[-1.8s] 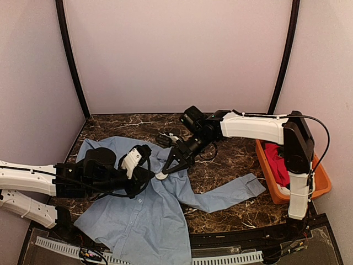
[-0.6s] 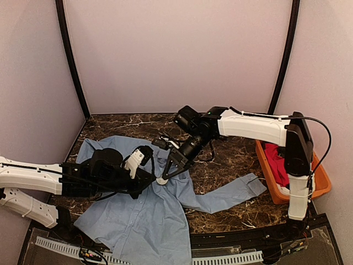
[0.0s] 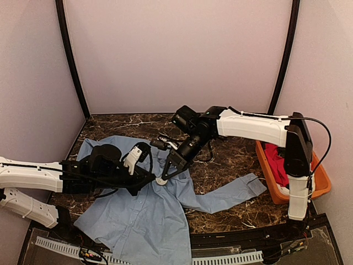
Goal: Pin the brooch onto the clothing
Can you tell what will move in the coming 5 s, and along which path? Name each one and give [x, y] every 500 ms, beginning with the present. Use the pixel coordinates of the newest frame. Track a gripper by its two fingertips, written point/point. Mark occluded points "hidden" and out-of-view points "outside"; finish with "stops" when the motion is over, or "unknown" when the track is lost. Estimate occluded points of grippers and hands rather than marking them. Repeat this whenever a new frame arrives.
robot's left gripper: [154, 175]/[154, 175] [151, 171]/[154, 173] [149, 168]/[154, 171] [148, 166]/[154, 171] [149, 166]/[154, 171] [146, 166]/[151, 172] [135, 156]/[140, 162] [150, 156]/[157, 167] [150, 156]/[153, 167] [155, 167]/[155, 177] [157, 170]/[154, 177]

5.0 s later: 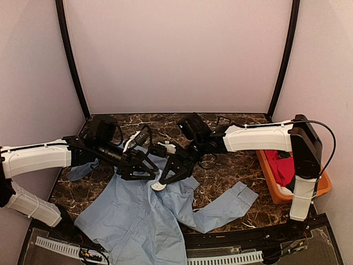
robot's left gripper: [157, 170]/[155, 177] [157, 172]/[155, 178] [157, 173]/[154, 178] [156, 177]/[155, 183] [156, 178]/[155, 184] [156, 176]/[156, 183] [156, 176]/[156, 183] [158, 177]/[158, 185] [156, 166]/[153, 172] [156, 172]/[154, 179] [157, 177]/[156, 186]
robot's right gripper: [161, 184]/[161, 184] [161, 184]/[161, 184] [161, 184]/[161, 184] [160, 185]/[160, 185] [160, 186]/[161, 186] [161, 186]/[161, 186] [162, 185]/[162, 185] [162, 184]/[162, 185] [162, 184]/[162, 184] [163, 179]/[163, 180] [163, 177]/[163, 177]

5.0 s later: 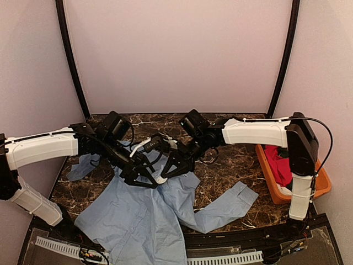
robot's left gripper: [157, 177]/[156, 186] [158, 174]/[157, 179] [160, 175]/[159, 176] [159, 174]/[159, 174] [159, 171]/[159, 171] [159, 171]/[159, 171] [160, 171]/[160, 172] [160, 171]/[160, 171] [159, 171]/[159, 171] [157, 170]/[157, 171] [156, 170]/[156, 170]

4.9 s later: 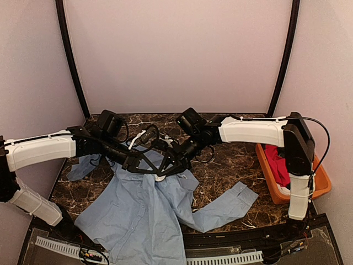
round white brooch: [159, 177] [159, 177] [159, 180] [159, 181] [161, 169] [163, 163] [165, 159] [166, 157] [167, 159] [166, 155] [165, 156]
light blue shirt: [150, 202] [150, 202] [150, 203] [150, 203] [151, 200] [153, 198] [155, 196] [156, 196] stops
robot's left gripper: [156, 170]/[156, 170] [155, 170]/[155, 170] [155, 167]/[157, 168] [151, 164]/[154, 164] [146, 157]/[148, 160] [166, 175]/[166, 181] [164, 181]/[167, 185] [154, 168]/[159, 173] [169, 173]/[170, 177] [160, 169]/[163, 172] [156, 160]/[160, 162]
robot's right gripper: [158, 176]/[159, 177] [158, 176]/[158, 177] [158, 179]/[159, 180] [158, 179]/[159, 179] [160, 165]/[161, 166] [164, 161]/[165, 162] [164, 157]/[165, 158] [165, 156]/[166, 156] stops

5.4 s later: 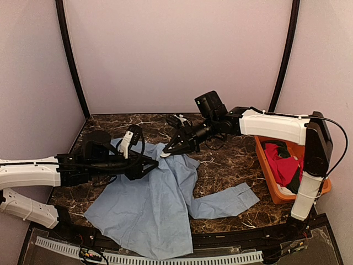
round white brooch: [165, 154] [165, 152] [165, 152] [168, 152] [170, 151] [171, 151] [171, 154] [169, 159] stops
robot's left gripper: [151, 159]/[157, 162] [150, 167]/[159, 172] [152, 170]/[153, 171] [141, 157]/[153, 164] [146, 164]/[154, 171] [155, 175]/[160, 179] [149, 162]/[149, 162] [142, 157]/[142, 157] [132, 156]/[144, 159] [123, 140]/[134, 144] [164, 171]/[164, 174]
robot's right gripper: [165, 152]/[165, 152] [164, 149]/[165, 150] [164, 149]/[165, 150] [168, 149]/[169, 149] [169, 149]/[170, 149] [170, 148]/[170, 149] [171, 150]/[171, 151] [170, 156]/[170, 156] [166, 163]/[166, 163] [165, 162]/[165, 163] [167, 158]/[167, 159]

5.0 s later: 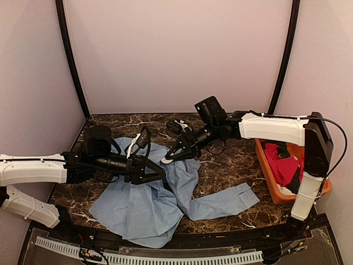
robot's left gripper: [164, 171]/[165, 175] [164, 170]/[168, 173] [157, 158]/[161, 159] [162, 155]/[164, 156] [162, 156]/[163, 156] [164, 158]/[164, 158] [164, 158]/[164, 158] stops

